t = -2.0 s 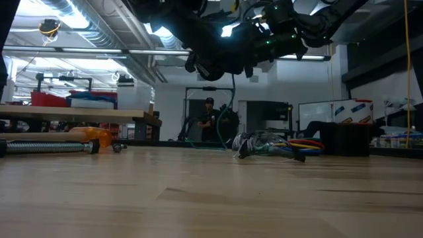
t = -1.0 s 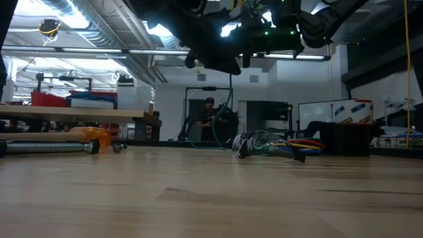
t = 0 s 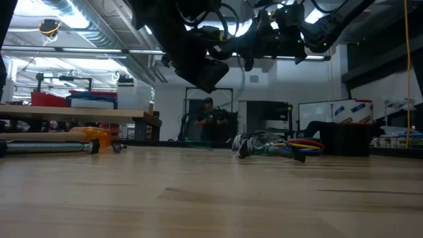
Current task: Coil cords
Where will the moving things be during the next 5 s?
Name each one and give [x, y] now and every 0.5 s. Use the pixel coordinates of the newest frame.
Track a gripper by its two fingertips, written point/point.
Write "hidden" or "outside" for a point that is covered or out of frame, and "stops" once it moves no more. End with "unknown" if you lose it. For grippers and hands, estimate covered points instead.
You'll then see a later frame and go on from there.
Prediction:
green cord: [225, 111] [228, 114] [247, 109] [271, 103] [288, 108] [288, 111] [276, 104] [273, 102] [272, 101] stops
black round spool: [209, 40] [221, 40] [241, 26] [261, 11] [255, 25] [237, 42] [223, 33] [223, 25] [224, 22] [224, 18] [225, 16]
robot's left gripper: [207, 90]/[210, 92] [203, 94]/[208, 96] [162, 113]/[167, 117] [121, 107]/[127, 111] [154, 109]/[160, 108] [182, 99]/[187, 96] [229, 96]/[235, 94] [261, 87]/[266, 83] [262, 89]/[268, 85] [269, 81]/[275, 76] [270, 87]/[273, 84]
robot's right gripper: [223, 44]/[223, 44] [224, 38]/[224, 38] [238, 25]/[238, 25] [258, 9]/[258, 9] [254, 23]/[254, 23] [238, 40]/[238, 40] [226, 32]/[226, 32] [227, 27]/[227, 27] [228, 18]/[228, 18] [229, 16]/[229, 16] [229, 14]/[229, 14]

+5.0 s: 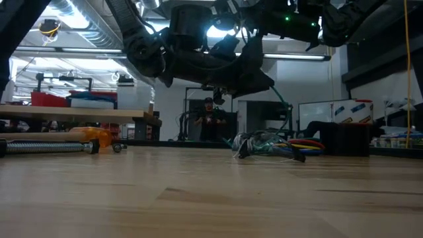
green cord: [270, 99] [254, 104] [233, 113] [226, 122] [224, 117] [228, 111] [239, 100] [245, 94] [245, 97] [238, 99] [226, 99]
black round spool: [225, 16] [225, 23] [237, 44] [248, 74] [256, 90] [259, 97] [257, 96] [238, 87] [220, 74] [214, 64] [211, 54]
robot's left gripper: [270, 87]/[273, 84] [263, 100]/[263, 100] [230, 127]/[230, 127] [210, 130]/[210, 130] [208, 108]/[208, 108] [221, 81]/[221, 81] [238, 59]/[238, 59] [240, 52]/[240, 52] [243, 67]/[243, 67] [233, 91]/[233, 91] [218, 100]/[218, 100]
robot's right gripper: [229, 14]/[229, 14] [230, 21]/[230, 21] [239, 44]/[239, 44] [247, 69]/[247, 69] [256, 89]/[256, 89] [258, 92]/[258, 92] [258, 93]/[258, 93] [237, 80]/[237, 80] [223, 73]/[223, 73] [219, 62]/[219, 62] [217, 57]/[217, 57]

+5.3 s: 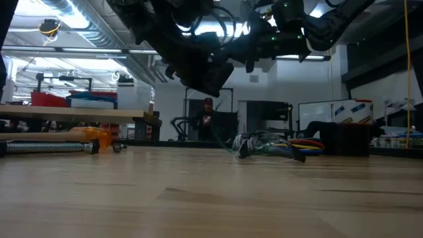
green cord: [219, 99] [217, 104] [220, 102] [220, 102] [217, 104] [207, 112] [212, 110] [229, 101] [239, 98] [226, 104] [215, 99]
black round spool: [209, 48] [219, 49] [220, 44] [221, 42] [222, 44] [233, 67] [234, 78] [227, 77] [219, 76] [212, 72] [211, 65]
clear safety glasses: [268, 147] [278, 147] stops
robot's left gripper: [217, 96]/[218, 96] [212, 97]/[219, 99] [211, 100]/[219, 101] [212, 100]/[218, 100] [214, 101]/[214, 101] [195, 109]/[195, 109] [188, 95]/[188, 95] [225, 70]/[225, 70] [239, 69]/[239, 68] [231, 90]/[231, 90] [217, 91]/[217, 91]
robot's right gripper: [217, 52]/[217, 52] [223, 46]/[223, 46] [224, 41]/[224, 41] [224, 39]/[224, 39] [224, 38]/[224, 38] [233, 63]/[233, 63] [239, 88]/[239, 88] [233, 86]/[233, 86] [222, 70]/[222, 70] [219, 67]/[219, 67] [216, 62]/[216, 62]

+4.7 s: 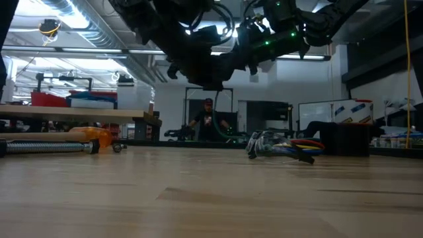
green cord: [218, 106] [213, 95] [221, 86] [232, 79] [239, 73] [238, 69] [237, 66] [238, 66] [237, 65] [228, 72] [225, 84]
black round spool: [211, 69] [210, 63] [211, 57] [211, 51] [212, 45] [214, 40] [215, 35] [215, 35] [215, 35] [218, 53] [226, 78]
robot's left gripper: [222, 91]/[222, 91] [216, 91]/[218, 91] [212, 91]/[220, 92] [220, 88]/[228, 88] [233, 74]/[242, 72] [242, 70]/[250, 67] [241, 71]/[249, 68] [242, 71]/[247, 69] [242, 73]/[242, 73] [215, 101]/[215, 101] [199, 99]/[199, 99]
robot's right gripper: [218, 64]/[218, 64] [216, 61]/[216, 61] [216, 59]/[216, 59] [216, 56]/[216, 56] [214, 48]/[214, 48] [213, 37]/[213, 37] [212, 33]/[212, 33] [212, 27]/[212, 27] [213, 28]/[213, 28] [223, 48]/[223, 48] [235, 85]/[235, 85]

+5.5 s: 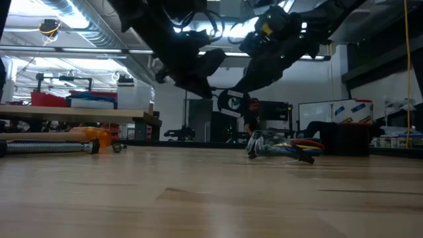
green cord: [223, 97] [218, 92] [215, 88] [215, 87] [215, 86] [214, 84] [214, 80] [213, 76] [218, 70] [232, 59] [241, 61]
black round spool: [234, 102] [220, 98] [211, 95] [212, 94] [212, 93] [211, 91] [209, 87] [208, 83] [208, 76] [209, 63] [210, 54]
clear safety glasses: [278, 147] [278, 147] [278, 147] [278, 147] [278, 147] [278, 147] [278, 147] [278, 147] [280, 147] [285, 147] [288, 147]
robot's left gripper: [210, 97]/[210, 97] [230, 83]/[230, 83] [232, 80]/[232, 80] [229, 80]/[229, 80] [228, 79]/[228, 79] [228, 79]/[228, 79] [228, 80]/[232, 78] [228, 80]/[229, 80] [215, 85]/[215, 85] [214, 84]/[214, 84] [214, 78]/[214, 78]
robot's right gripper: [231, 95]/[231, 95] [224, 95]/[224, 95] [212, 86]/[212, 86] [215, 88]/[215, 88] [214, 87]/[214, 87] [213, 84]/[213, 84] [211, 81]/[211, 81] [209, 77]/[209, 77] [212, 76]/[212, 76] [211, 60]/[211, 60] [212, 59]/[212, 59]

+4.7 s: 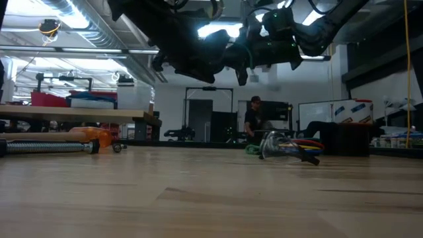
green cord: [238, 54] [241, 62] [236, 57] [231, 51] [227, 48] [221, 49] [208, 62] [197, 78] [204, 86] [213, 87] [214, 79]
black round spool: [209, 58] [210, 51] [212, 38] [213, 28] [213, 25] [212, 26] [215, 42] [219, 65] [220, 88] [213, 96] [207, 84]
robot's left gripper: [213, 81]/[213, 81] [214, 79]/[217, 78] [224, 65]/[234, 61] [231, 62]/[238, 58] [231, 62]/[238, 58] [232, 65]/[232, 64] [208, 86]/[208, 86] [173, 98]/[173, 98] [183, 95]/[183, 95] [216, 75]/[216, 75] [226, 78]/[226, 78]
robot's right gripper: [212, 59]/[212, 59] [211, 52]/[211, 52] [210, 36]/[210, 36] [210, 22]/[210, 22] [210, 15]/[210, 15] [211, 13]/[211, 13] [217, 36]/[217, 36] [220, 65]/[220, 65] [221, 90]/[221, 90] [215, 90]/[215, 90] [210, 78]/[210, 78]

